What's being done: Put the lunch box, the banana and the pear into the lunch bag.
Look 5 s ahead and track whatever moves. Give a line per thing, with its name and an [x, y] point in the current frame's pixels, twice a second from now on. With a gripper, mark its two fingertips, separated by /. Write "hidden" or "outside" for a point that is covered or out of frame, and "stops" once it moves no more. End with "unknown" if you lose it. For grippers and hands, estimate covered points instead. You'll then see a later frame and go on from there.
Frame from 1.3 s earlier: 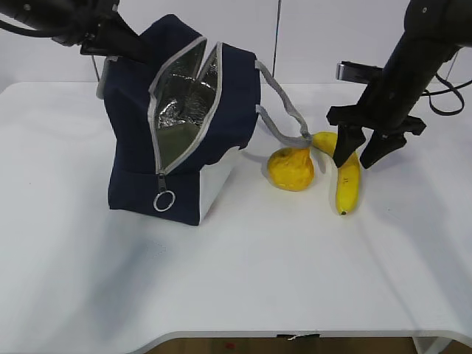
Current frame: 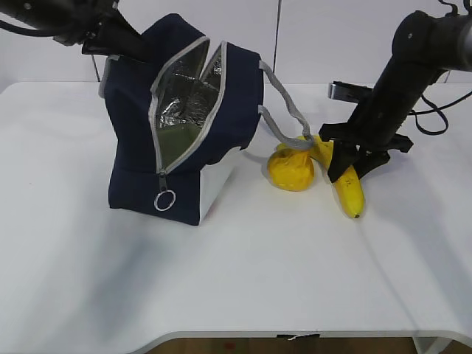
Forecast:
yellow banana: [338, 169] [322, 115] [306, 60] [290, 6] [256, 19] [221, 36] [204, 53] [207, 70] [213, 80] [216, 82] [210, 94]
robot's right gripper: [336, 176]/[351, 178] [341, 142]/[356, 143] [353, 45]/[369, 50] outside/[295, 6] [232, 2]/[243, 16] [210, 33]/[221, 46] [203, 61]/[213, 72] [209, 87]/[221, 96] [219, 103]/[231, 110] [219, 103]/[231, 110] [211, 95]/[230, 107]

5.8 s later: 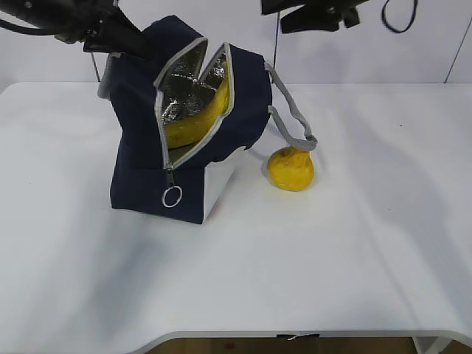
navy lunch bag: [185, 124] [184, 124] [184, 124] [183, 123] [183, 121] [183, 119] [181, 115] [167, 106] [151, 103] [142, 108] [135, 113]
yellow banana: [206, 117] [205, 118] [204, 119] [204, 119] [204, 119] [203, 118] [201, 118] [183, 115] [164, 114] [154, 115] [146, 117]
robot's left gripper: [148, 52]/[148, 52] [148, 52]/[148, 52] [148, 52]/[148, 52] [148, 53]/[149, 53] [148, 40]/[148, 40] [143, 40]/[143, 40] [136, 32]/[136, 32] [118, 21]/[118, 21] [96, 41]/[96, 41] [96, 48]/[96, 48] [96, 50]/[96, 50]
robot's right gripper: [271, 11]/[287, 28] [330, 49]/[350, 58] [331, 106]/[350, 110] [358, 83]/[374, 91] [367, 93]/[384, 101] [376, 73]/[393, 81] [372, 90]/[388, 98] [371, 87]/[387, 96] [371, 83]/[386, 91] [350, 111]/[359, 116] [345, 130]/[352, 126]

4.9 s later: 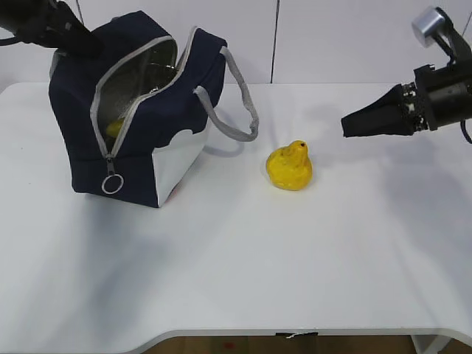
yellow pear: [289, 167] [290, 167] [291, 167] [291, 167] [291, 167] [291, 167] [291, 167] [290, 167] [289, 166] [287, 165] [283, 148]
robot's right gripper: [346, 128]/[353, 126] [323, 147]/[327, 134] [313, 166]/[317, 153] [310, 150]/[319, 136] [308, 148]/[320, 134] [302, 151]/[314, 140] [300, 146]/[312, 136] [293, 151]/[305, 141] [291, 157]/[303, 148] [293, 153]/[300, 149] [293, 137]/[299, 133]

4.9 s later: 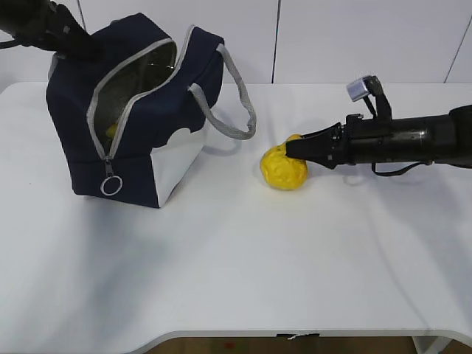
navy lunch bag: [133, 113] [136, 113] [140, 113] [147, 111] [155, 111] [159, 112] stops
yellow banana: [146, 117] [147, 116] [152, 115] [164, 115] [175, 116] [179, 117] [185, 113] stops
yellow pear: [285, 164] [279, 97] [254, 53] [214, 58] [192, 80] [183, 95] [201, 127] stops
robot's left gripper: [96, 54]/[96, 54] [97, 52]/[97, 52] [103, 50]/[103, 50] [112, 44]/[112, 44] [117, 42]/[117, 42] [127, 45]/[127, 45] stops
robot's right gripper: [292, 149]/[298, 145] [299, 80]/[305, 77] [258, 25]/[264, 23] [222, 26]/[231, 23] [198, 60]/[207, 58] [189, 72]/[200, 69] [189, 63]/[208, 69] [239, 62]/[255, 79] [252, 90]/[269, 108] [245, 94]/[262, 111] [237, 108]/[247, 118]

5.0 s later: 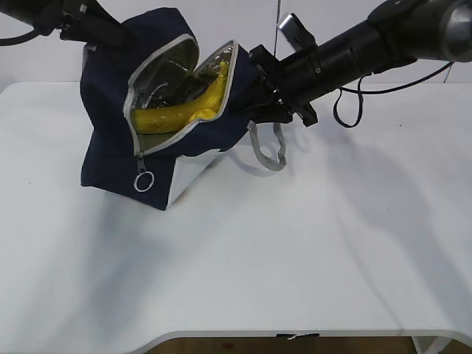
navy lunch bag: [162, 112] [174, 114] [212, 123] [255, 122] [286, 127] [299, 140] [304, 148] [298, 151] stops
yellow banana: [186, 112] [197, 113] [233, 114] [275, 103] [307, 101] [318, 115] [318, 126] [313, 129] hidden hidden hidden
yellow pear: [201, 127] [209, 126] [242, 124] [280, 116] [308, 119] [319, 136] [319, 143] [313, 146] hidden hidden hidden
green lunch box: [160, 145] [170, 149] [209, 156] [254, 155] [285, 161] [297, 173] [305, 179] hidden hidden hidden hidden
robot's left gripper: [129, 44]/[129, 44] [148, 47]/[148, 47] [193, 52]/[193, 52] [233, 48]/[233, 48] [271, 60]/[271, 60] [269, 66]/[269, 66] [282, 86]/[282, 86] [277, 82]/[288, 88] [275, 79]/[292, 90] [243, 24]/[264, 33] outside
robot's right gripper: [237, 108]/[247, 118] [246, 113]/[248, 114] [278, 104]/[280, 105] [324, 79]/[326, 79] [351, 81]/[354, 81] [364, 93]/[367, 93] [365, 93]/[368, 93] [344, 96]/[367, 99] [340, 94]/[364, 97] [346, 67]/[374, 71] outside

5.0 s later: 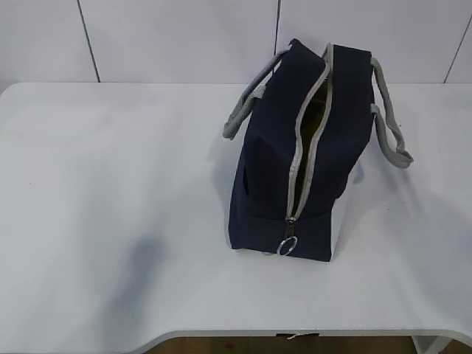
robot's right gripper: outside outside outside outside [451, 55]/outside [379, 201]/[403, 181] [341, 222]/[362, 197] [301, 256]/[317, 239] [287, 276]/[296, 253] [287, 271]/[298, 246] [289, 272]/[301, 249]

